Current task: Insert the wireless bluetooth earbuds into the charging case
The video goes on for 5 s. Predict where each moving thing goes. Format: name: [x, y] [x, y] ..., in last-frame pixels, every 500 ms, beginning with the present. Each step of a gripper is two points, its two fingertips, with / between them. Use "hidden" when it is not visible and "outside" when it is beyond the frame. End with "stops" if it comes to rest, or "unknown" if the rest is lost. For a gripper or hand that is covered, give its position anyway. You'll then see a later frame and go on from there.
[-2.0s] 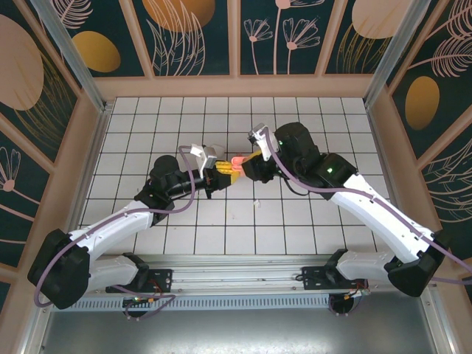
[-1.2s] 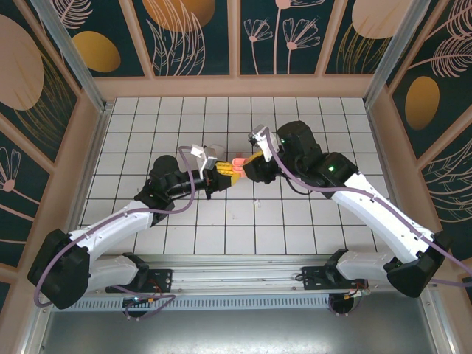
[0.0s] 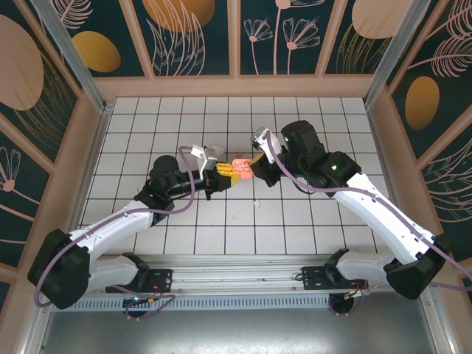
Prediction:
pink charging case: [243, 168] [243, 175] [243, 175] [243, 174] [243, 174] [243, 174] [242, 175] [238, 172] [232, 166] [228, 169] [227, 172]
pink earbud: [247, 165] [249, 171] [249, 173] [249, 172] [249, 172] [249, 172] [248, 173] [244, 170] [237, 164] [232, 167] [232, 170]
robot's left gripper: [237, 171]/[238, 174] [238, 177]/[239, 180] [238, 177]/[238, 180] [238, 176]/[238, 179] [238, 176]/[238, 179] [237, 175]/[238, 179] [237, 176]/[238, 179] [235, 175]/[236, 178] [227, 169]/[228, 172] [222, 172]/[224, 175] [222, 176]/[224, 178]
robot's right gripper: [251, 166]/[252, 165] [253, 172]/[254, 171] [254, 177]/[254, 176] [255, 172]/[256, 171] [254, 171]/[254, 170] [251, 174]/[253, 171] [251, 177]/[254, 170] [250, 184]/[254, 173] [259, 159]/[269, 147] [256, 135]/[267, 133] [237, 146]/[249, 144]

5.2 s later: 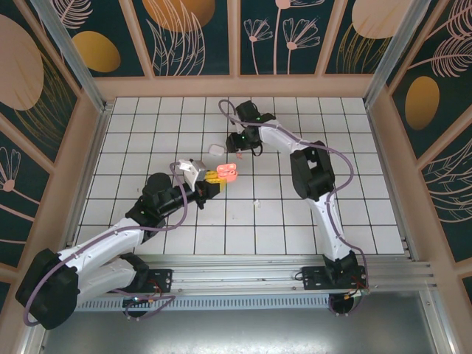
pink charging case: [227, 173] [227, 173] [226, 174] [225, 175] [226, 175] [228, 173] [232, 161] [233, 151] [232, 147] stops
pink earbud: [232, 171] [232, 172] [231, 172] [230, 173] [231, 173] [233, 171] [237, 159] [238, 152] hidden hidden hidden
robot's left gripper: [222, 176]/[223, 179] [222, 177]/[223, 179] [221, 178]/[223, 180] [220, 178]/[221, 180] [220, 178]/[222, 180] [223, 177]/[225, 180] [227, 166]/[229, 168] [229, 154]/[231, 156] [228, 150]/[230, 152] stops
robot's right gripper: [232, 148]/[243, 146] [233, 153]/[242, 150] [234, 154]/[240, 152] [237, 155]/[241, 153] [246, 154]/[250, 153] [251, 134]/[256, 134] [245, 123]/[250, 123] [236, 128]/[241, 127] [232, 132]/[236, 132] [229, 133]/[233, 133] [228, 132]/[232, 132]

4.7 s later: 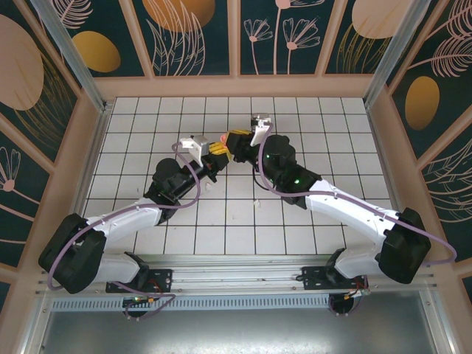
pink charging case: [230, 143] [229, 144] [229, 145] [230, 145] [230, 145] hidden hidden [243, 160] [245, 161] [246, 160] [248, 156]
robot's left gripper: [228, 146]/[230, 148] [227, 147]/[229, 149] [226, 148]/[228, 150] [225, 149]/[228, 151] [226, 150]/[228, 152] [225, 149]/[228, 151] [227, 147]/[229, 149] [235, 161]/[237, 164] [239, 164]/[240, 167] [239, 162]/[240, 165] [239, 157]/[240, 160]
robot's right gripper: [229, 132]/[233, 132] [226, 132]/[230, 132] [225, 136]/[229, 135] [224, 141]/[229, 139] [224, 142]/[232, 141] [222, 138]/[233, 137] [217, 134]/[228, 133] [246, 108]/[257, 108] [235, 137]/[246, 137] [234, 150]/[243, 150] [250, 149]/[259, 144]

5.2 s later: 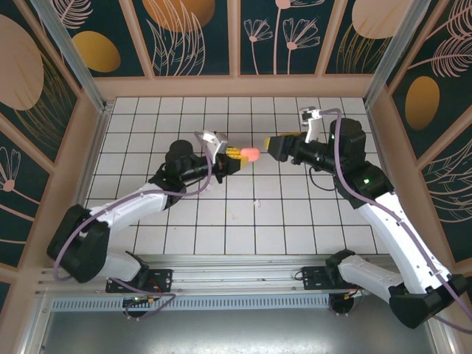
pink charging case: [249, 155] [274, 137] [269, 147] [267, 147] hidden hidden hidden hidden hidden hidden [265, 148]
white charging case: hidden hidden hidden [216, 150] [216, 150] [216, 150] hidden hidden hidden hidden [209, 159]
robot's left gripper: [243, 154]/[245, 157] [268, 137]/[270, 138] [264, 147]/[267, 147] [250, 141]/[260, 142] [189, 138]/[204, 137] [190, 147]/[201, 145] [186, 156]/[198, 153] [186, 157]/[197, 155] [185, 156]/[197, 153] [180, 151]/[191, 149] [193, 150]/[200, 152]
robot's right gripper: [266, 140]/[280, 137] [302, 151]/[315, 159] [298, 158]/[309, 166] [287, 153]/[299, 159] [232, 141]/[246, 145] [215, 144]/[232, 149] [210, 152]/[228, 146] [213, 158]/[226, 146] [215, 158]/[222, 150] [225, 168]/[231, 162] [217, 162]/[223, 153]

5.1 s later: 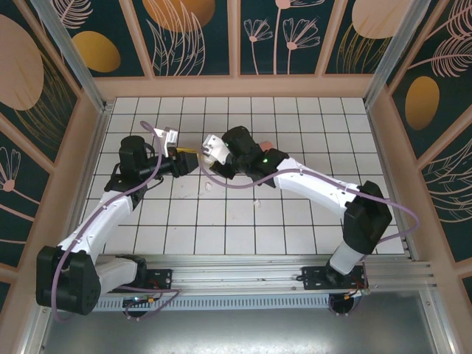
robot's left gripper: [196, 152]/[202, 155] [200, 158]/[205, 162] [203, 159]/[207, 162] [208, 158]/[211, 160] [209, 158]/[211, 159] [211, 159]/[212, 160] [208, 159]/[209, 161] [207, 155]/[209, 159] [207, 156]/[209, 160] [209, 160]/[210, 164] [207, 161]/[209, 165]
robot's right gripper: [214, 164]/[220, 154] [215, 165]/[221, 154] [214, 166]/[219, 155] [214, 167]/[218, 156] [215, 166]/[220, 155] [216, 166]/[221, 155] [233, 148]/[247, 132] [226, 161]/[238, 146] [218, 159]/[229, 145] [224, 146]/[237, 134] [251, 144]/[267, 139]

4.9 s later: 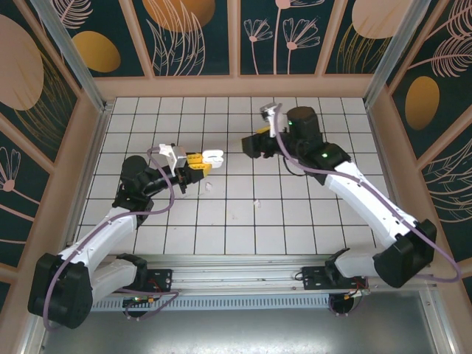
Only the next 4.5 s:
white charging case: [212, 159] [210, 165] [205, 172] [204, 173] [204, 173] [204, 173] [209, 167] [215, 159] [228, 150] [239, 146]
robot's left gripper: [208, 160]/[209, 163] [206, 164]/[208, 168] [200, 174]/[202, 177] [200, 175]/[202, 177] [200, 175]/[202, 177] [200, 175]/[202, 177] [201, 175]/[202, 177] [207, 162]/[209, 165] [223, 153]/[225, 155] [236, 148]/[238, 150]
robot's right gripper: [241, 141]/[256, 133] [260, 182]/[274, 180] [253, 201]/[264, 197] [252, 203]/[262, 198] [253, 204]/[261, 200] [254, 203]/[260, 200] [255, 194]/[260, 192] [256, 161]/[262, 159] [258, 139]/[265, 138] [255, 134]/[262, 133]

